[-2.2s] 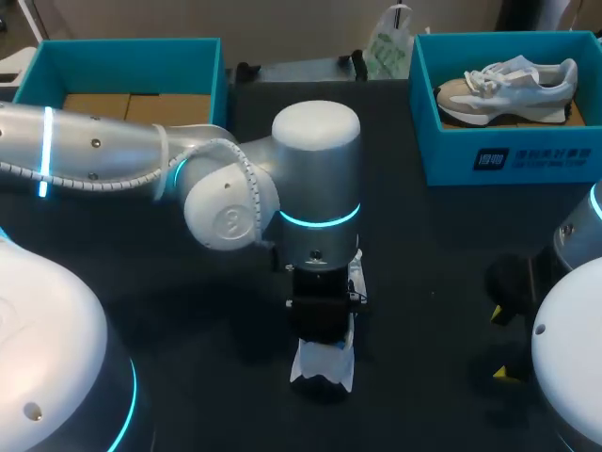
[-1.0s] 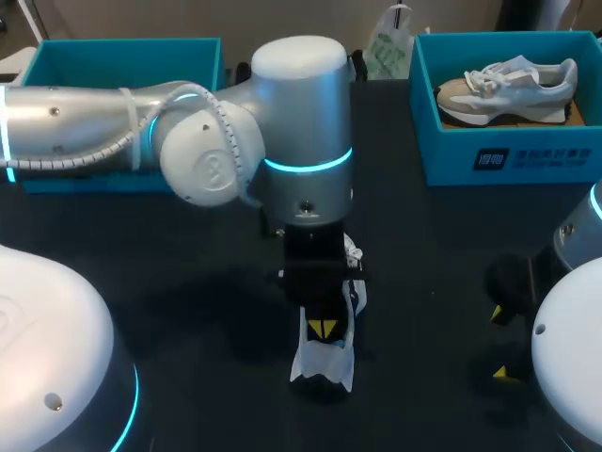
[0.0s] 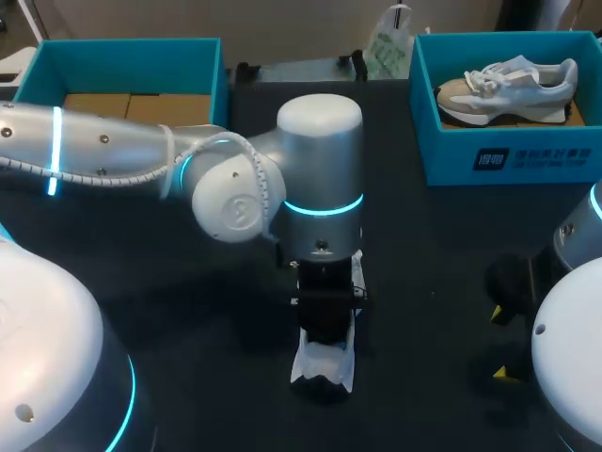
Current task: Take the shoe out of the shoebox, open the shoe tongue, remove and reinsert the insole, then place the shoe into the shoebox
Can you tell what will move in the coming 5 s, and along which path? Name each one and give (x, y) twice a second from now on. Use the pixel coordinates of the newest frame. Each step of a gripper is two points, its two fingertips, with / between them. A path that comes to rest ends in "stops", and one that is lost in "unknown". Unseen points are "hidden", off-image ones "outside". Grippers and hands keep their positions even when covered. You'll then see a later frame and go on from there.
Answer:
robot's left gripper: (329, 355)/(328, 355) (330, 333)/(329, 333) (335, 321)/(334, 321) (331, 325)/(331, 325) (337, 336)/(336, 336) (337, 350)/(336, 350) (330, 356)/(329, 356) (324, 355)/(324, 355) (334, 335)/(333, 335) (323, 341)/(322, 341) (323, 339)/(323, 339)

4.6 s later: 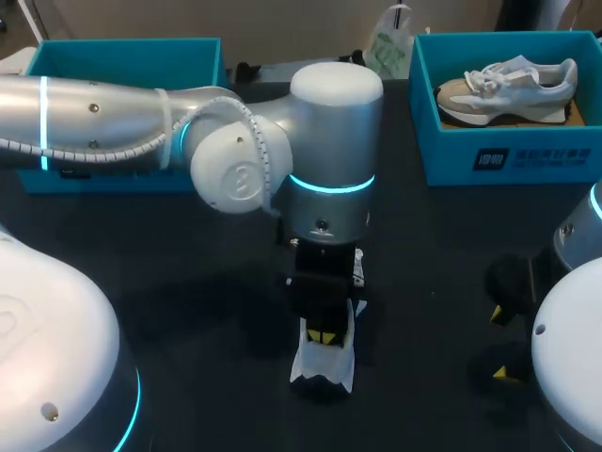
robot's left gripper: (322, 344)/(321, 344) (324, 338)/(323, 338) (326, 335)/(325, 335) (326, 337)/(325, 337) (325, 349)/(324, 349) (326, 357)/(325, 357) (325, 368)/(324, 368) (323, 349)/(322, 349) (336, 342)/(336, 342) (327, 350)/(327, 350) (330, 357)/(329, 356)

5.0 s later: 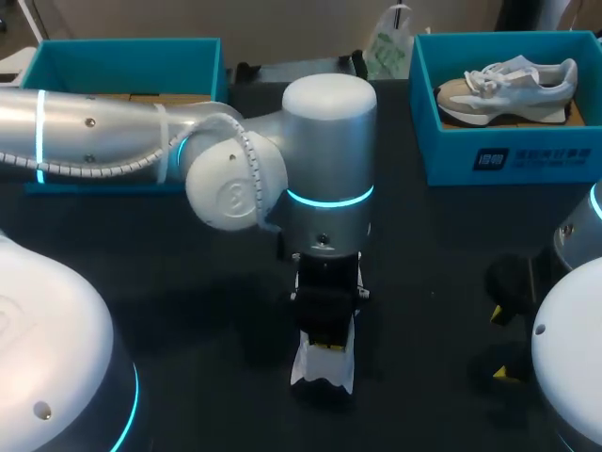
robot's left gripper: (330, 357)/(329, 356) (330, 378)/(329, 378) (321, 356)/(321, 356) (329, 346)/(328, 346) (327, 358)/(326, 358) (325, 373)/(325, 373) (319, 354)/(319, 354) (320, 352)/(319, 352) (308, 358)/(308, 358) (311, 337)/(310, 337) (330, 350)/(329, 350)

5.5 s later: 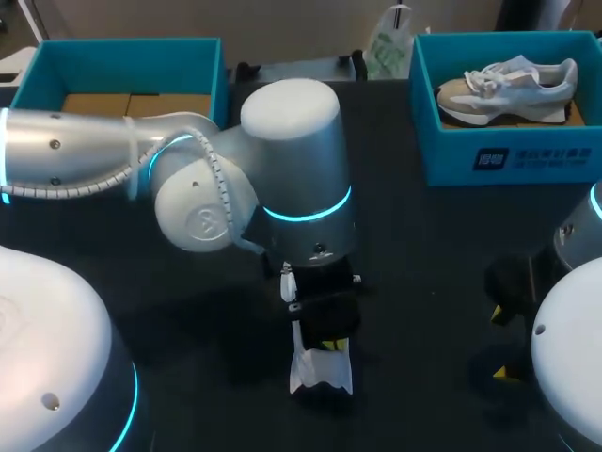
robot's left gripper: (335, 347)/(334, 347) (335, 354)/(335, 354) (333, 370)/(332, 370) (324, 362)/(324, 362) (321, 338)/(320, 338) (327, 348)/(326, 348) (330, 350)/(330, 351) (333, 351)/(332, 351) (330, 365)/(330, 365) (318, 350)/(317, 351) (322, 343)/(321, 344)

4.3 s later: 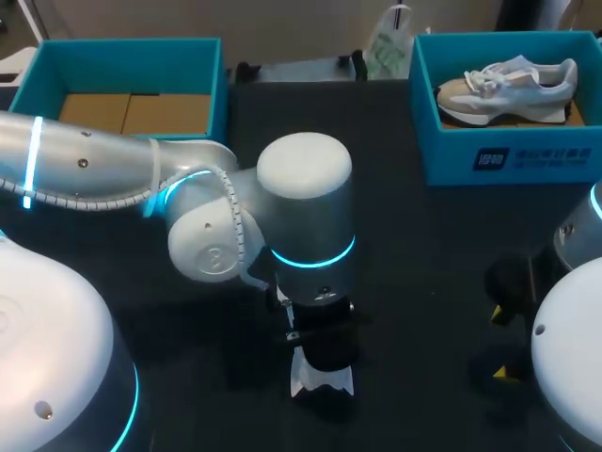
robot's left gripper: (324, 368)/(324, 368) (321, 339)/(320, 339) (324, 348)/(323, 349) (326, 355)/(325, 355) (329, 376)/(328, 376) (335, 368)/(334, 368) (329, 370)/(328, 370) (327, 386)/(326, 387) (324, 371)/(323, 371) (324, 344)/(323, 344) (331, 352)/(330, 353)

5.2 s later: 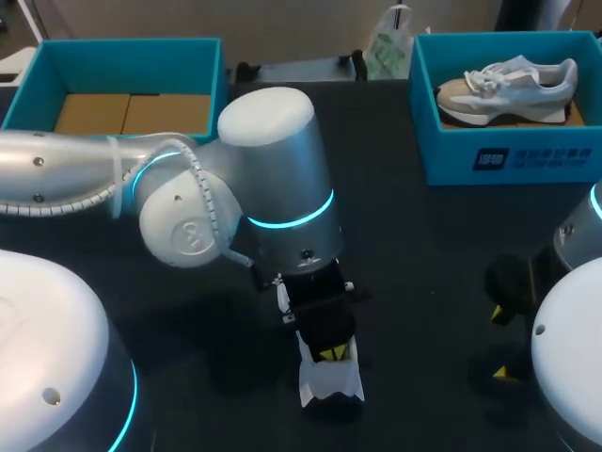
robot's left gripper: (334, 358)/(333, 358) (337, 368)/(336, 368) (339, 360)/(338, 360) (340, 370)/(339, 370) (338, 390)/(337, 391) (325, 363)/(325, 363) (330, 345)/(329, 345) (323, 355)/(322, 355) (330, 365)/(330, 365) (340, 362)/(340, 363) (339, 386)/(338, 386)

